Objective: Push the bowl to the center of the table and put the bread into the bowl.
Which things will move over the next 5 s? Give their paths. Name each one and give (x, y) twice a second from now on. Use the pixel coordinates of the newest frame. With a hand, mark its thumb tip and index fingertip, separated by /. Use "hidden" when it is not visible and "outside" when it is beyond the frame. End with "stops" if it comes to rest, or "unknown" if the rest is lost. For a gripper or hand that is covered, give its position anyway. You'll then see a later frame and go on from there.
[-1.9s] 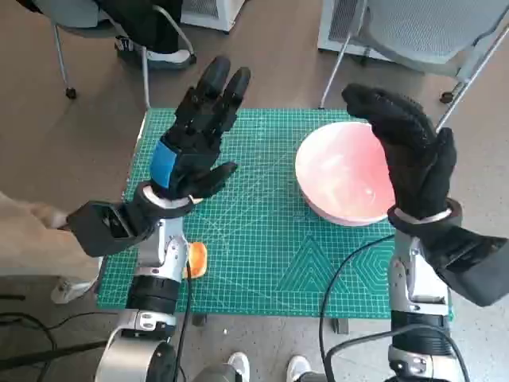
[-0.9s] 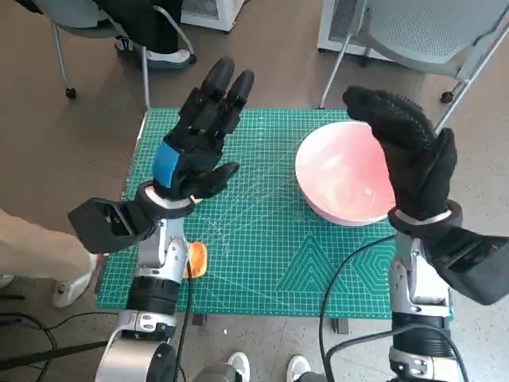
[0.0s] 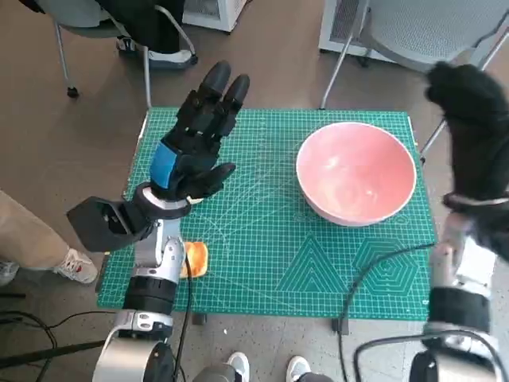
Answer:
pink bowl: (355, 174) (355, 174) (355, 174) (355, 174) (355, 174) (355, 174) (355, 174) (344, 174) (327, 176) (313, 177) (299, 179)
left: (234, 166)/(246, 76) (233, 166)/(246, 78) (229, 167)/(240, 79) (226, 168)/(235, 80) (221, 167)/(229, 80) (219, 166)/(226, 80) (218, 165)/(224, 79) stops
right: (507, 109)/(433, 72) (507, 102)/(465, 77) (507, 112)/(469, 95) (494, 115)/(450, 111) (481, 120)/(440, 117) (477, 123)/(436, 119) (475, 125)/(434, 121) (463, 128)/(424, 124) (440, 129)/(403, 126) (420, 129)/(385, 127) (404, 128)/(370, 127)

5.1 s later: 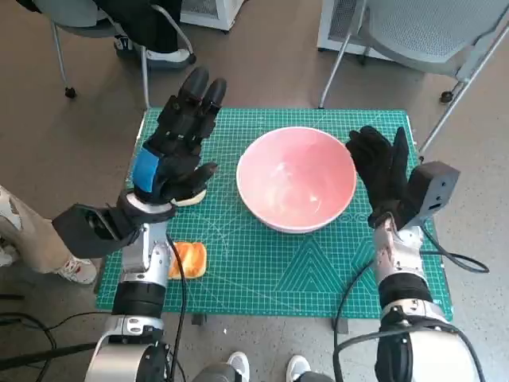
left: (216, 166)/(222, 80) (216, 166)/(221, 80) (216, 166)/(220, 81) (219, 177)/(223, 89) (222, 188)/(225, 97) (220, 203)/(225, 110) (199, 235)/(215, 145) (179, 267)/(204, 181) (163, 292)/(196, 210) (166, 292)/(199, 216) (169, 291)/(203, 222)
right: (401, 128)/(367, 127) (393, 123)/(358, 123) (394, 122)/(359, 120) (406, 119)/(350, 106) (419, 116)/(342, 92) (428, 114)/(335, 82) (423, 115)/(331, 86) (418, 117)/(326, 89) (414, 118)/(323, 92) (417, 117)/(325, 92) (419, 117)/(327, 91)

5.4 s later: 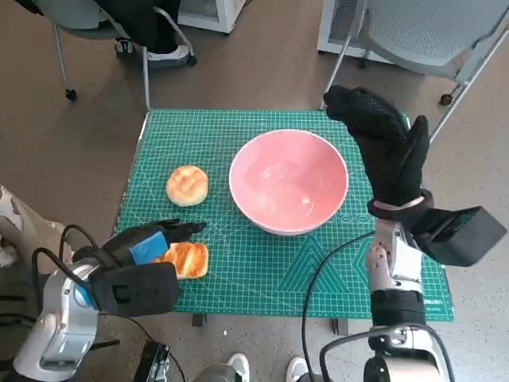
long ridged bread: (174, 260) (174, 260) (173, 254) (174, 253) (175, 252) (175, 252) (177, 251) (181, 237) (183, 216) (195, 169) (250, 124)
left: (171, 291)/(205, 226) (175, 283)/(204, 234) (177, 274)/(203, 236) (179, 271)/(204, 236) (180, 271)/(206, 236) (180, 271)/(205, 237) (182, 269)/(208, 236) (191, 257)/(212, 224) (193, 237)/(215, 205) (204, 192)/(226, 156) (254, 148)/(282, 118)
right: (422, 117)/(328, 91) (421, 119)/(327, 93) (422, 119)/(327, 94) (420, 120)/(325, 95) (419, 120)/(325, 96) (419, 119)/(326, 95) (422, 119)/(328, 95) (422, 118)/(329, 93) (422, 119)/(328, 95) (421, 119)/(328, 95) (430, 125)/(335, 98)

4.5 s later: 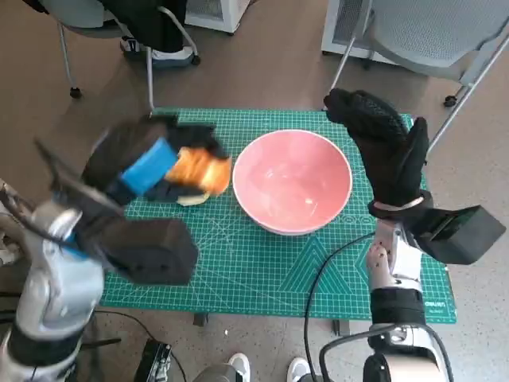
long ridged bread: (195, 169) (250, 124) (294, 111) (302, 119) (291, 160) (286, 185) (290, 188) (278, 180) (282, 182) stops
left: (204, 192)/(226, 156) (254, 148)/(282, 118) (294, 135)/(326, 110) (306, 137)/(337, 112) (306, 147)/(339, 97) (297, 150)/(332, 80) (271, 142)/(314, 62) (229, 149)/(270, 55) (209, 170)/(242, 78) (188, 192)/(214, 101) (193, 190)/(214, 121)
right: (421, 119)/(328, 95) (430, 125)/(335, 98) (443, 132)/(349, 102) (455, 132)/(361, 99) (458, 133)/(364, 99) (457, 133)/(365, 99) (453, 132)/(362, 98) (449, 129)/(357, 98) (446, 128)/(353, 99) (442, 127)/(348, 99) (443, 126)/(348, 101)

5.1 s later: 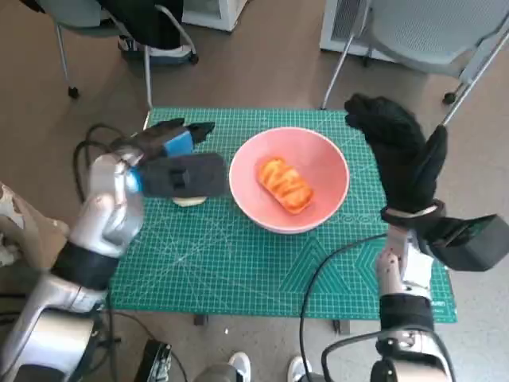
round bread bun: (187, 185) (187, 185) (187, 185) (187, 185) (187, 185) (187, 185) (187, 185) (187, 185) hidden (185, 178) (191, 141)
left: (194, 189)/(214, 126) (192, 193)/(204, 132) (188, 199)/(198, 141) (186, 203)/(196, 148) (189, 209)/(200, 155) (194, 210)/(207, 156) (196, 207)/(209, 154) (191, 205)/(207, 166) (187, 207)/(202, 170) (187, 203)/(203, 163) (194, 165)/(213, 128)
right: (443, 127)/(348, 101) (448, 125)/(353, 99) (448, 124)/(353, 98) (447, 124)/(353, 99) (449, 124)/(355, 98) (453, 125)/(358, 98) (457, 126)/(361, 99) (457, 127)/(361, 99) (455, 127)/(360, 100) (453, 127)/(358, 101) (450, 126)/(356, 101)

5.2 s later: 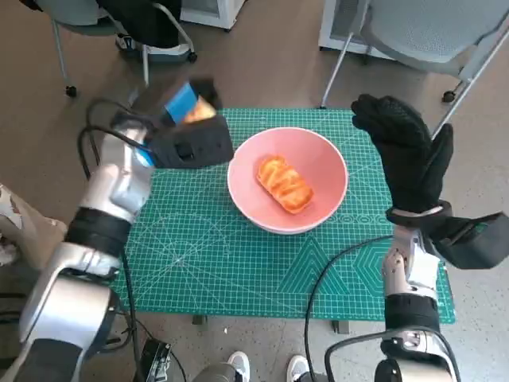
round bread bun: (196, 116) (226, 124) (256, 131) (281, 138) (279, 148) (279, 172) (274, 199) (270, 204) stops
left: (199, 141)/(220, 106) (228, 148)/(251, 114) (256, 155)/(282, 121) (280, 162)/(308, 129) (282, 171)/(312, 124) (284, 181)/(316, 115) (283, 174)/(314, 91) (273, 163)/(293, 71) (248, 152)/(243, 57) (244, 155)/(242, 62) (240, 157)/(240, 66)
right: (449, 125)/(355, 101) (448, 125)/(355, 101) (447, 126)/(355, 102) (450, 126)/(357, 101) (453, 127)/(360, 102) (452, 129)/(359, 103) (451, 128)/(358, 102) (451, 125)/(355, 97) (453, 118)/(348, 85) (442, 117)/(341, 85) (431, 116)/(333, 85)

